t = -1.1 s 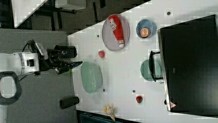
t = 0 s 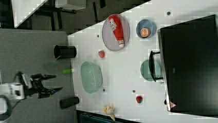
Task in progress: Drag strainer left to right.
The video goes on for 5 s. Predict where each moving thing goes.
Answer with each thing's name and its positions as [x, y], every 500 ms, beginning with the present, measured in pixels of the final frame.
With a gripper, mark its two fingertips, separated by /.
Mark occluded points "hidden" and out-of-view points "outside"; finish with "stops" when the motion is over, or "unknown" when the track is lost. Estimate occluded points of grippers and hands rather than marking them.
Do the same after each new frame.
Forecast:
green oval strainer: [91, 77] [91, 77] [91, 77] [93, 77] [94, 76] [95, 76] [99, 75] [104, 75] [110, 73] [116, 72] [122, 71]
black robot gripper: [56, 76]/[62, 88] [70, 75]/[74, 87] [84, 74]/[86, 85] [98, 73]/[99, 84] [100, 71]/[102, 83] [97, 70]/[98, 83] [101, 69]/[102, 82] [107, 68]/[109, 82] [114, 66]/[115, 81] [120, 64]/[122, 79] [127, 63]/[129, 79]

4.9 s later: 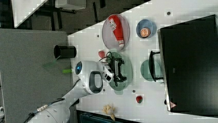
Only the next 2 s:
green oval strainer: [120, 71] [124, 71] [126, 71] stops
black robot gripper: [124, 63]/[127, 78] [129, 63]/[132, 79] [130, 63]/[134, 78] [114, 65]/[119, 80] [94, 67]/[100, 83]

